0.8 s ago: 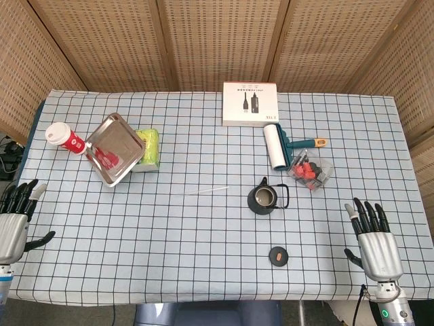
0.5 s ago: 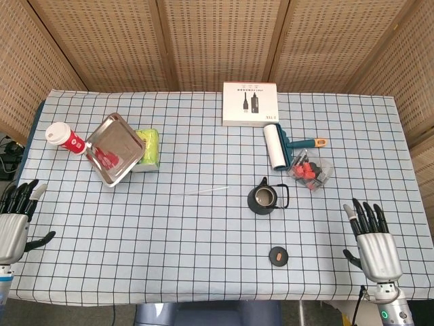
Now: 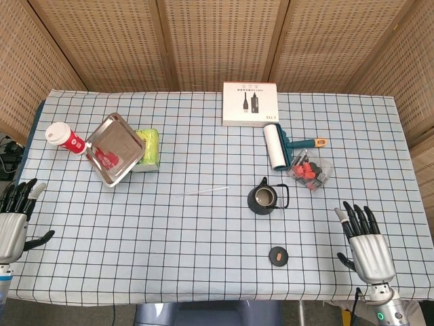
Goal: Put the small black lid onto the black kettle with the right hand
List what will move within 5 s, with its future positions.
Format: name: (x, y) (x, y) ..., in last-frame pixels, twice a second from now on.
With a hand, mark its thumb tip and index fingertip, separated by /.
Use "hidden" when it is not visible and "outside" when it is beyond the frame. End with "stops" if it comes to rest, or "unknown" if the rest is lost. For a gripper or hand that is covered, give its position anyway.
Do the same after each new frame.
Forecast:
small black lid: (279, 256) (279, 256) (279, 256) (279, 256) (279, 256) (279, 256) (278, 256) (278, 254) (279, 247) (281, 226) (273, 198)
right robot hand: (338, 254)/(336, 209) (318, 258)/(308, 217) (296, 264)/(282, 227) (282, 268)/(267, 236) (279, 268)/(265, 240) (279, 268)/(267, 241) (279, 267)/(269, 242) (280, 265)/(271, 241) (281, 258)/(272, 234) (283, 237)/(275, 214) (275, 209)/(265, 185)

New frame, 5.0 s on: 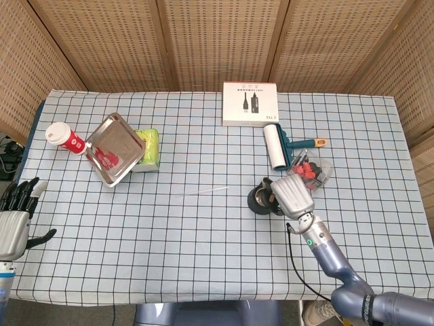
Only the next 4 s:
small black lid: (273, 198) (265, 192) (262, 196) stops
right robot hand: (275, 209)/(265, 185) (269, 202)/(260, 179) (267, 206)/(257, 183) (266, 206)/(256, 184) (268, 209)/(258, 187) (269, 209)/(259, 188) (268, 210)/(260, 192) (268, 211)/(261, 195) (267, 213)/(258, 197)

